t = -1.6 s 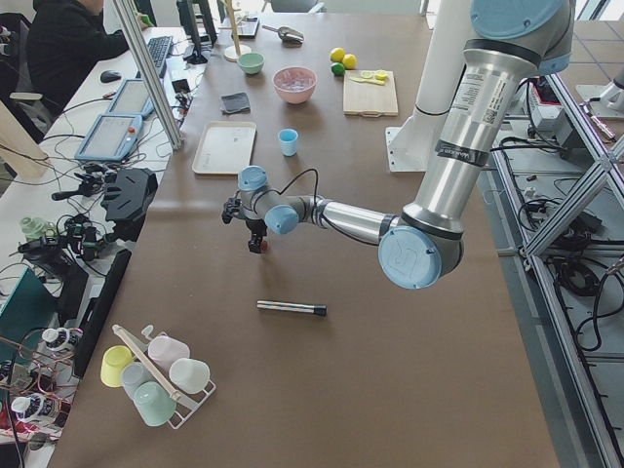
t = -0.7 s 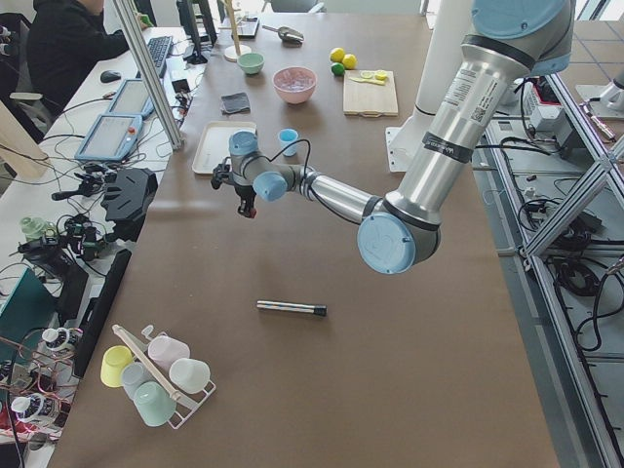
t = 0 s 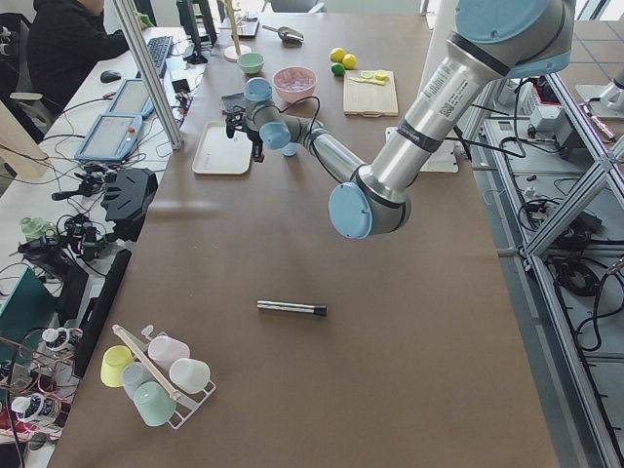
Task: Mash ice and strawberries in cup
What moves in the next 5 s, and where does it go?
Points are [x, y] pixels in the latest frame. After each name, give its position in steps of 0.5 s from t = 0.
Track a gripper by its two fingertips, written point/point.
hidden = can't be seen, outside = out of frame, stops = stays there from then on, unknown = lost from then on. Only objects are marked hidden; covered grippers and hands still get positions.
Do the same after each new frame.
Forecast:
steel muddler with black tip: [292, 307] [292, 307] [292, 307] [292, 307] [292, 307] [292, 307] [292, 307] [292, 307] [292, 307] [284, 294] [271, 272]
robot's left gripper: [262, 153]/[263, 146] [284, 128]/[284, 122] [288, 137]/[288, 131] [288, 138]/[288, 126] [274, 164]/[274, 145] [251, 231]/[255, 209] [253, 295]/[259, 270] [261, 315]/[267, 290] [269, 318]/[274, 297] [273, 313]/[274, 305] [263, 287]/[265, 279]

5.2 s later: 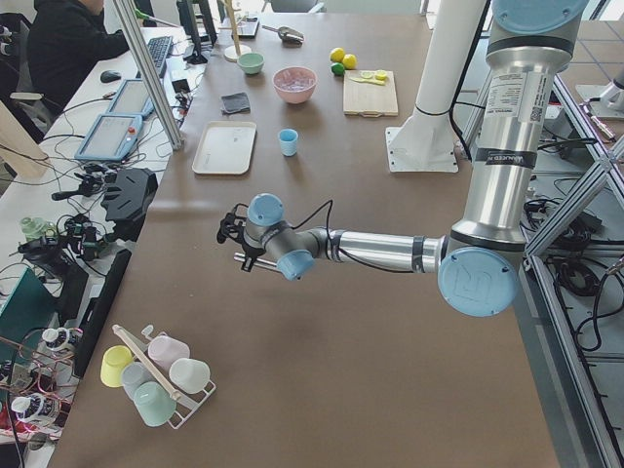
steel muddler with black tip: [267, 265] [256, 207] [245, 149] [250, 129] [258, 118] [267, 107] [271, 109] [272, 114] [272, 119] stops
robot's left gripper: [249, 266]/[252, 259] [211, 201]/[214, 194] [220, 143]/[223, 137] [256, 90]/[259, 84] [253, 81]/[256, 76] [254, 95]/[256, 91] [260, 105]/[262, 100] [260, 108]/[262, 103] [260, 113]/[262, 108] [254, 92]/[257, 88] [259, 105]/[261, 101]

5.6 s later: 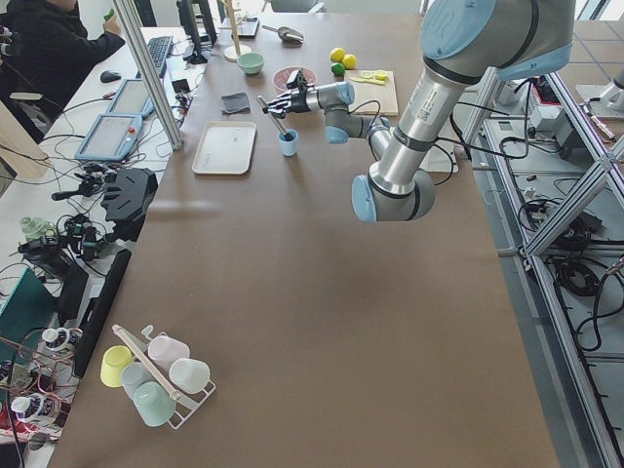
steel muddler with black tip: [275, 119] [253, 106] [249, 128] [257, 170] [282, 238] [290, 284] [296, 304] [301, 319] [304, 329] stops
robot's left gripper: [262, 107]/[265, 103] [241, 94]/[244, 90] [221, 120]/[225, 114] [245, 181]/[248, 175] [266, 238]/[268, 232] [268, 281]/[272, 274] [284, 316]/[287, 308] [284, 328]/[289, 310] [266, 308]/[274, 282] [240, 288]/[249, 261] [228, 284]/[239, 255]

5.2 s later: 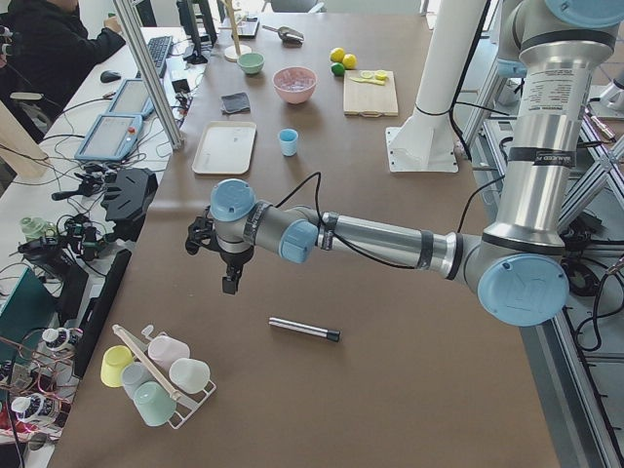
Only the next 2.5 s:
robot's left gripper: [236, 291]/[246, 260] [267, 331]/[273, 295] [276, 342]/[281, 305] [274, 337]/[279, 301] [294, 348]/[296, 311] [300, 352]/[302, 316]

